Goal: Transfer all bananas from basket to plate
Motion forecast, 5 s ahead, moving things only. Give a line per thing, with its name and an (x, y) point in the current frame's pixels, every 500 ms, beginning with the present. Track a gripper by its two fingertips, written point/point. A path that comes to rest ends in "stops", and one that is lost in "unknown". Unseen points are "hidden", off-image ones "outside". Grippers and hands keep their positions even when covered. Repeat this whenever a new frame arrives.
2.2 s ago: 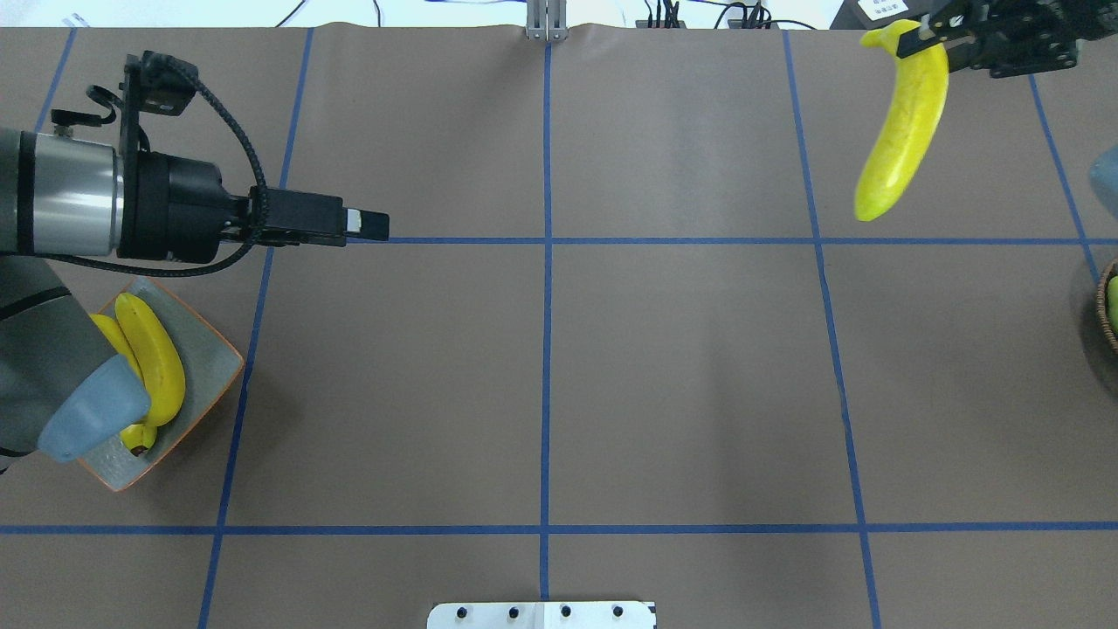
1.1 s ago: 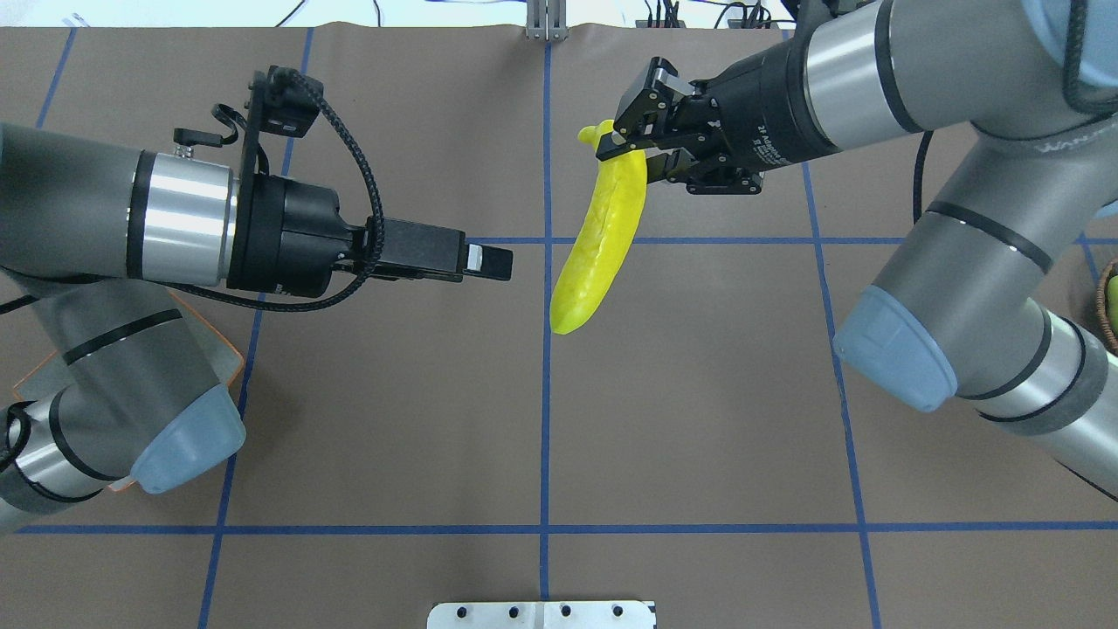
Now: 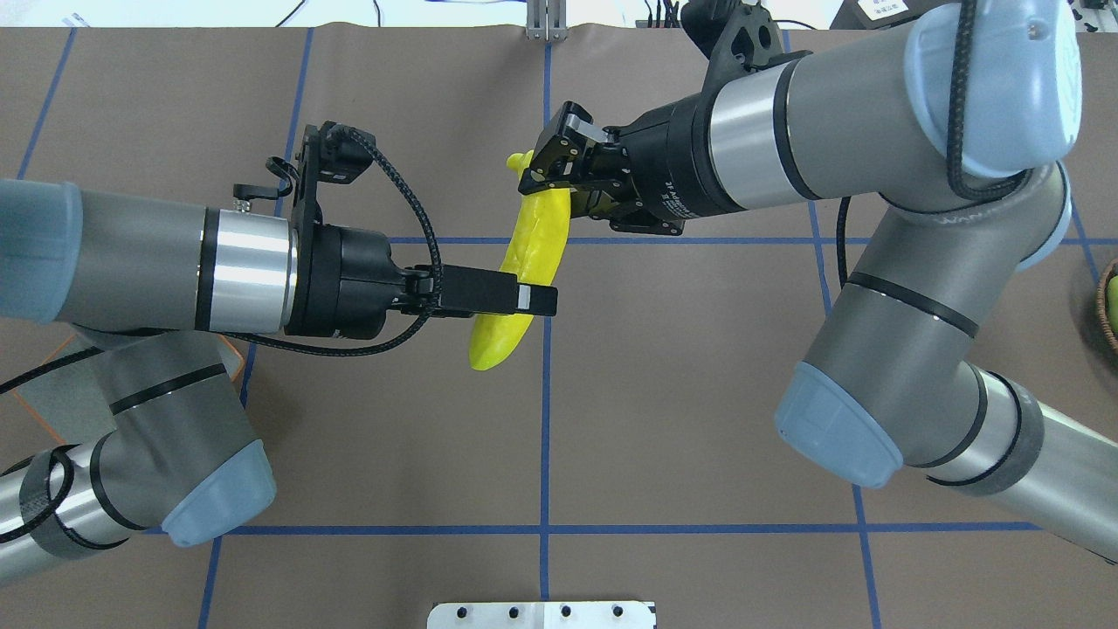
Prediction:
bright yellow banana: (526, 264) (523, 266) (490, 277) (361, 300) (222, 330) (186, 341) (187, 349) stops
robot's left gripper: (514, 299)/(555, 299) (530, 300)/(552, 300) (505, 305)/(525, 305) (370, 322)/(388, 321) (230, 358)/(250, 359) (184, 362)/(208, 365) (164, 362)/(200, 369) (140, 344)/(200, 358) (140, 324)/(197, 338) (146, 320)/(203, 334) (151, 316)/(207, 330)
robot's right gripper: (526, 186)/(557, 207) (517, 160)/(560, 191) (537, 116)/(609, 170) (660, 103)/(730, 141) (791, 111)/(864, 127) (923, 116)/(995, 112) (1009, 113)/(1078, 101) (1097, 111)/outside outside outside outside

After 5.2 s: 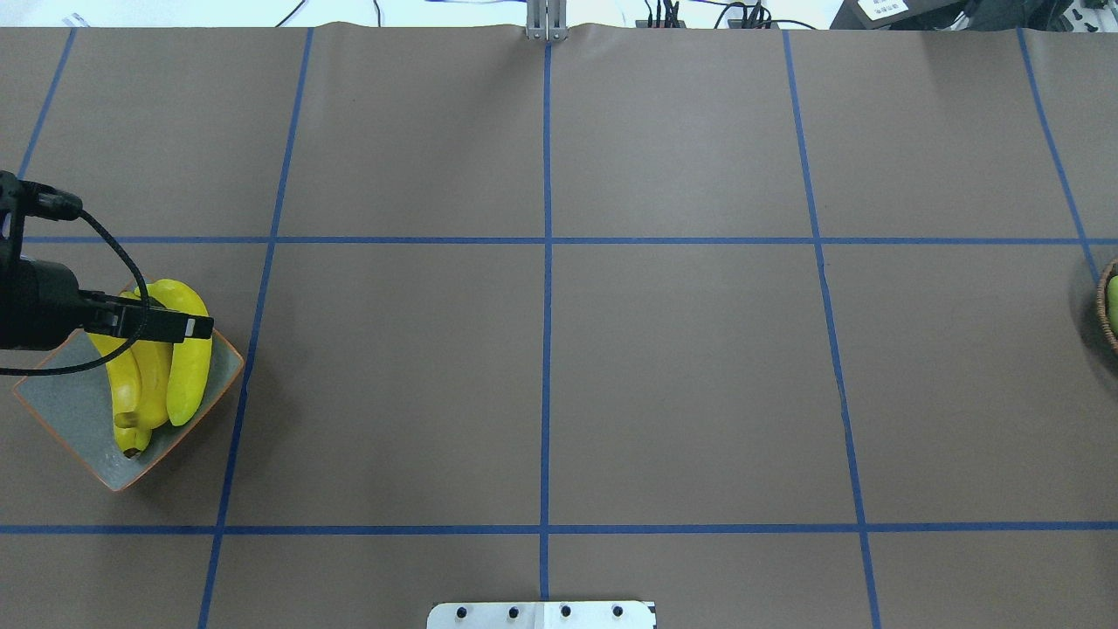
robot's left gripper: (154, 313)/(210, 328) (161, 309)/(217, 324) (164, 307)/(220, 323) (166, 306)/(221, 321) (166, 306)/(221, 321) (165, 305)/(221, 321) (166, 307)/(221, 323) (167, 310)/(222, 325) (167, 312)/(222, 327) (169, 313)/(224, 327) (193, 297)/(247, 313)

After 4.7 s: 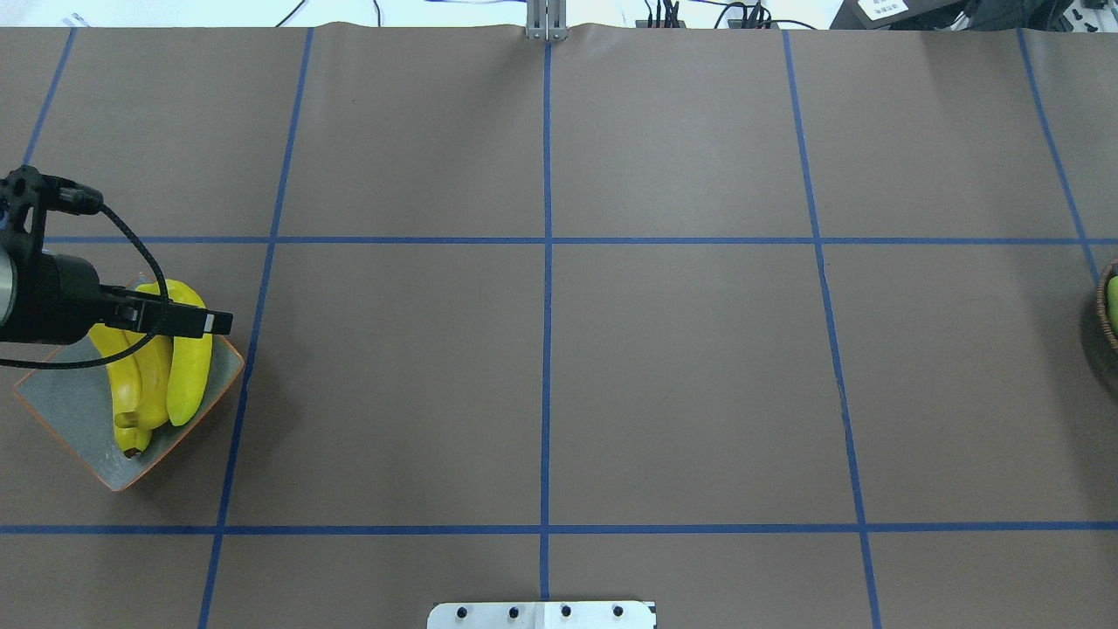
long darker yellow banana: hidden hidden (904, 10) (725, 57) (636, 119) (572, 177) (542, 191) (521, 202) (511, 208) stops
robot's left gripper: (175, 309)/(230, 323) (214, 285)/(268, 299) (335, 215)/(390, 217) (393, 173)/(452, 165) (410, 152)/(470, 141) (424, 127)/(487, 109) (435, 119)/(498, 99) (442, 122)/(500, 104) (461, 141)/(519, 125) (469, 146)/(527, 131) (478, 145)/(526, 133)
robot's right gripper: outside outside (923, 35)/(932, 30) (770, 126)/(777, 120) (691, 199)/(700, 192) (628, 253)/(637, 246) (587, 278)/(597, 270) (576, 288)/(586, 279) (574, 285)/(584, 277) (571, 288)/(581, 279) (565, 289)/(576, 280)

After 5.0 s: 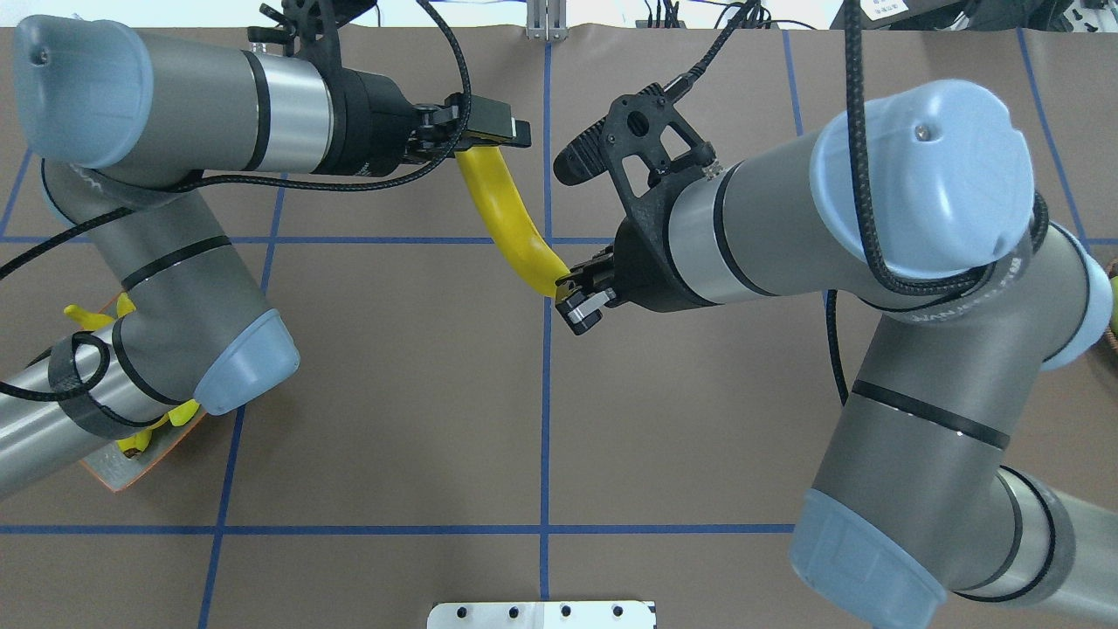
long darker yellow banana: (505, 213) (502, 213) (499, 215) (429, 244) (359, 272) (263, 309) (122, 352) (48, 342) (64, 340) (89, 355) (107, 369)
robot's left gripper: (477, 145)/(526, 133) (493, 142)/(519, 136) (492, 143)/(518, 136) (483, 146)/(509, 139) (404, 196)/(427, 190) (258, 253)/(280, 254) (130, 288)/(152, 300) (82, 279)/(99, 300) (109, 277)/(126, 298) (142, 298)/(158, 321) (133, 285)/(167, 333)
robot's right gripper: (566, 289)/(576, 280) (559, 288)/(569, 279) (545, 291)/(601, 242) (606, 223)/(679, 176) (763, 142)/(835, 106) (932, 106)/(996, 60) (1071, 106)/outside outside outside stops

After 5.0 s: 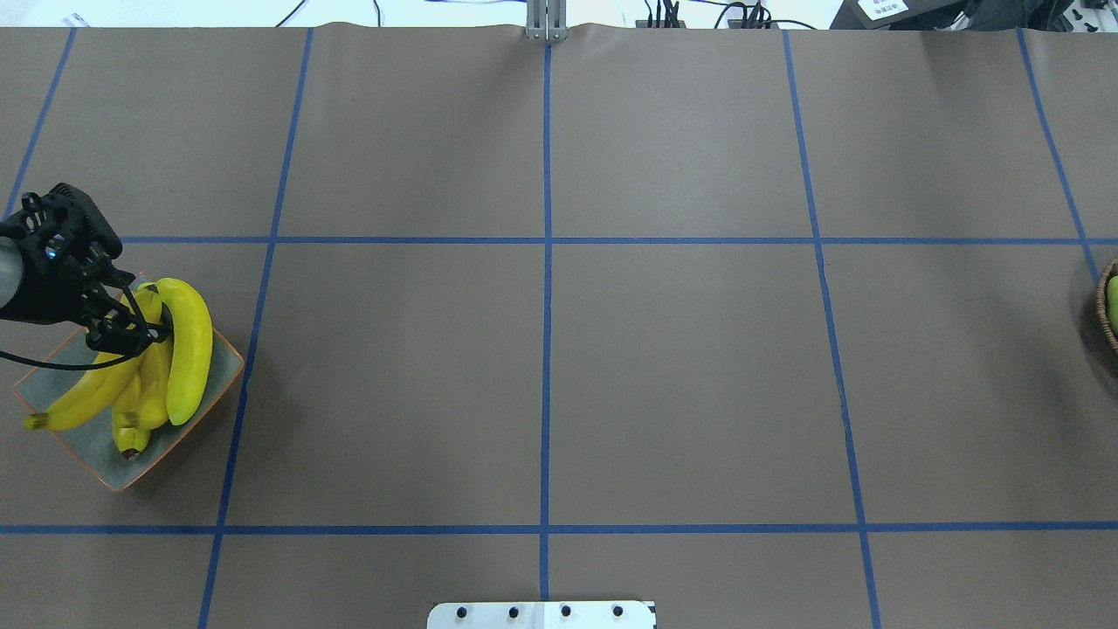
robot's left gripper: (133, 286)/(167, 333) (130, 282)/(168, 332) (45, 248)/(97, 281) outside outside outside outside outside outside outside outside

